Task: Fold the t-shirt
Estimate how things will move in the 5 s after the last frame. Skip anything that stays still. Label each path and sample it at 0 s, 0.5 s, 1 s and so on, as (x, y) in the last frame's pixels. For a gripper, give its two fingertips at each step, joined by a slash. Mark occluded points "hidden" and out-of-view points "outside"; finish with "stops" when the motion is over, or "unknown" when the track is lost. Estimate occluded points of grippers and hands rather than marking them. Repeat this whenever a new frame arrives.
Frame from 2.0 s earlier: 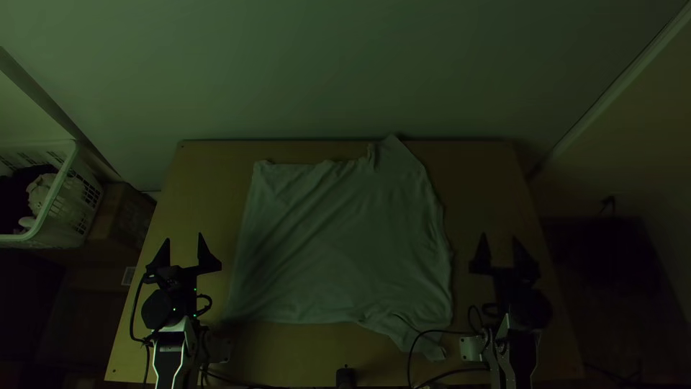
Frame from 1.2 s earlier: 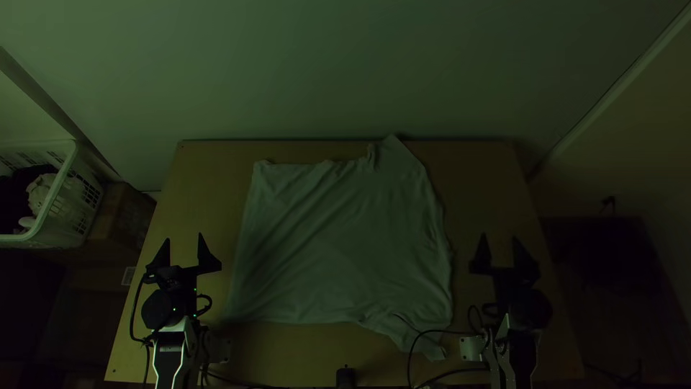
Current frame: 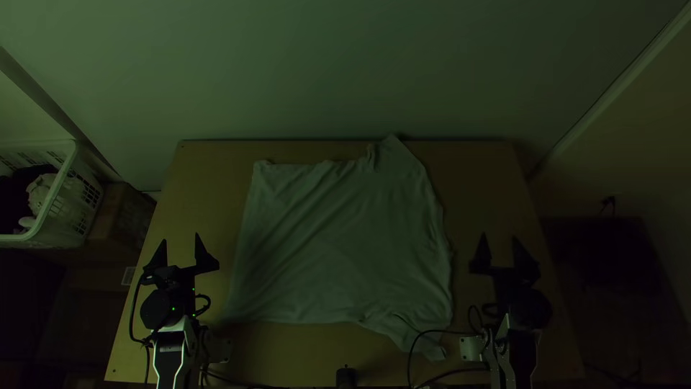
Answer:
robot's left gripper: (166, 239)/(202, 233) (176, 236)/(211, 232) (183, 218)/(219, 220) (174, 156)/(213, 158) (198, 125)/(233, 127) (216, 119)/(247, 120) (229, 145)/(256, 146) (236, 160)/(261, 160) (242, 163)/(267, 164) stops
robot's right gripper: (481, 232)/(513, 236) (484, 229)/(516, 233) (497, 219)/(535, 220) (513, 144)/(554, 146) (482, 102)/(519, 105) (457, 95)/(489, 99) (428, 118)/(456, 122) (417, 117)/(442, 126) (413, 129)/(437, 138) (410, 140)/(432, 148) (407, 147)/(430, 154)

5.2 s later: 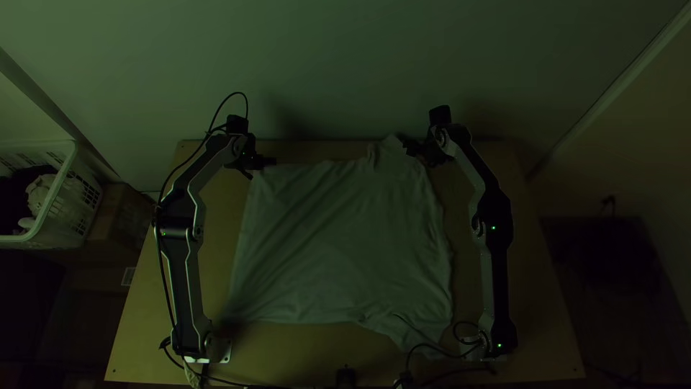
light grey t-shirt: (345, 244) (345, 244) (345, 244) (345, 244) (344, 245) (344, 247) (344, 252) (344, 257) stops
robot's left gripper: (246, 165)/(271, 167) (246, 165)/(266, 166) (253, 160)/(253, 160) (250, 160)/(250, 160) (242, 162)/(242, 162) (240, 169)/(240, 169) (239, 180)/(239, 180) (236, 197)/(236, 197) (236, 210)/(236, 210) (237, 218)/(237, 218) (224, 215)/(250, 217)
robot's right gripper: (405, 152)/(428, 158) (397, 155)/(420, 159) (406, 156)/(429, 161) (413, 158)/(437, 163) (415, 155)/(439, 160) (418, 159)/(443, 164) (418, 176)/(444, 180) (421, 191)/(448, 195) (422, 210)/(450, 212) (423, 223)/(450, 223) (422, 227)/(449, 227)

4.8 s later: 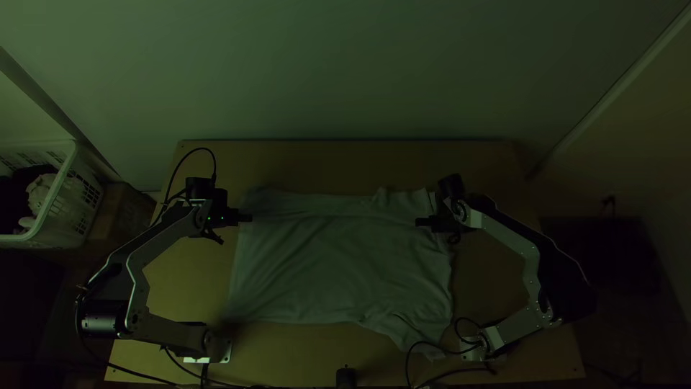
robot's left gripper: (224, 215)/(250, 216) (224, 210)/(250, 211) (210, 227)/(239, 230) (200, 260)/(230, 267) (197, 296)/(226, 307) (199, 305)/(223, 325) (209, 304)/(229, 326) (210, 308)/(229, 330) (217, 306)/(234, 329) (218, 305)/(235, 328) (219, 302)/(237, 324)
robot's right gripper: (421, 227)/(448, 227) (427, 218)/(456, 218) (440, 237)/(472, 236) (441, 267)/(473, 267) (443, 285)/(475, 284) (441, 291)/(472, 289) (437, 296)/(468, 295) (436, 297)/(468, 296) (437, 305)/(469, 303) (433, 315)/(465, 313) (428, 321)/(458, 319)

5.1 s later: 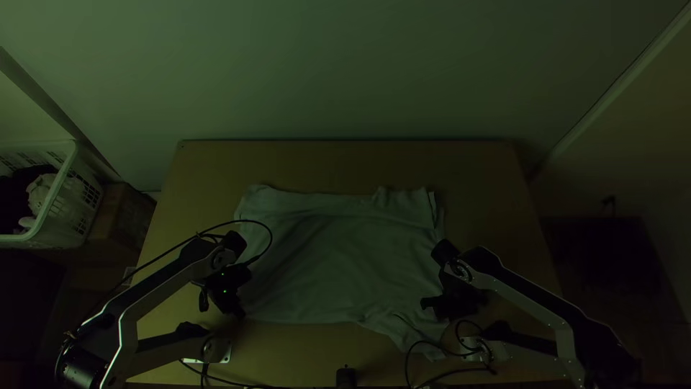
light grey t-shirt: (345, 260) (347, 258) (347, 255) (347, 248) (346, 241) (344, 232) (343, 223) stops
robot's left gripper: (220, 300)/(238, 322) (228, 299)/(228, 299) (224, 289)/(224, 289) (222, 275)/(222, 275) (216, 250)/(234, 264) (221, 228)/(240, 239) (236, 207)/(236, 207) (231, 188)/(249, 197) (235, 187)/(255, 195) (221, 191)/(241, 193) (219, 208)/(234, 204)
robot's right gripper: (427, 320)/(456, 317) (428, 322)/(457, 315) (439, 301)/(469, 297) (437, 286)/(467, 281) (435, 263)/(465, 261) (430, 234)/(460, 232) (429, 210)/(457, 210) (427, 194)/(454, 194) (435, 190)/(462, 191) (448, 173)/(478, 175) (463, 155)/(494, 161)

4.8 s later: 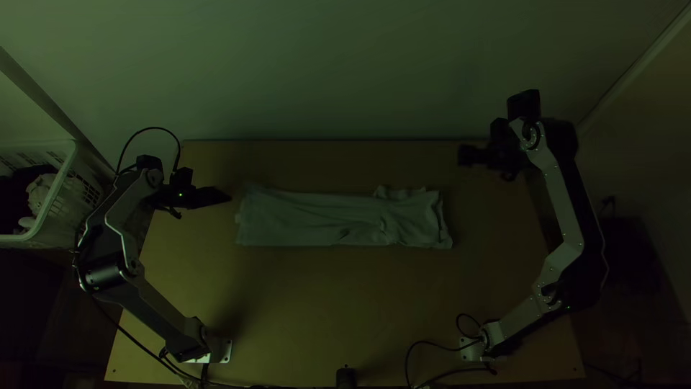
light grey t-shirt: (343, 218) (343, 218) (345, 218) (346, 218) (327, 218) (293, 217) (260, 218) (268, 214) (288, 214) (307, 215) (319, 217)
robot's left gripper: (216, 202)/(233, 199) (225, 214)/(239, 209) (246, 213)/(260, 210) (269, 209)/(285, 210) (265, 211)/(285, 213) (215, 210)/(238, 209) (170, 206)/(199, 209) (182, 188)/(214, 198) (238, 174)/(268, 188) (290, 182)/(315, 199) (331, 190)/(354, 208)
robot's right gripper: (455, 162)/(486, 166) (468, 154)/(500, 160) (469, 161)/(502, 169) (471, 164)/(504, 172) (471, 169)/(503, 177) (468, 174)/(500, 182) (466, 178)/(497, 186) (475, 180)/(506, 189) (483, 188)/(515, 198) (489, 196)/(521, 206) (480, 208)/(512, 218)

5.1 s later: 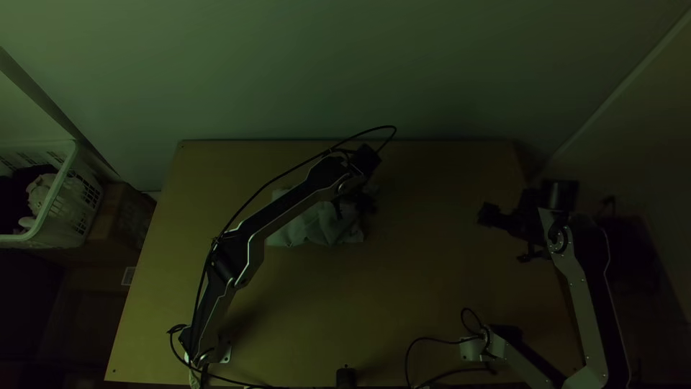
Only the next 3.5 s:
robot's left gripper: (340, 187)/(363, 206) (336, 170)/(362, 186) (257, 120)/(292, 130) (144, 109)/(191, 113) (112, 148)/(164, 149) (136, 207)/(182, 207) (164, 225)/(203, 223) (184, 236)/(219, 235)
robot's right gripper: (476, 210)/(508, 220) (473, 202)/(504, 210) (477, 158)/(511, 163) (506, 122)/(547, 124) (556, 144)/(608, 144) (528, 191)/(577, 190) (495, 219)/(537, 217) (471, 234)/(505, 234)

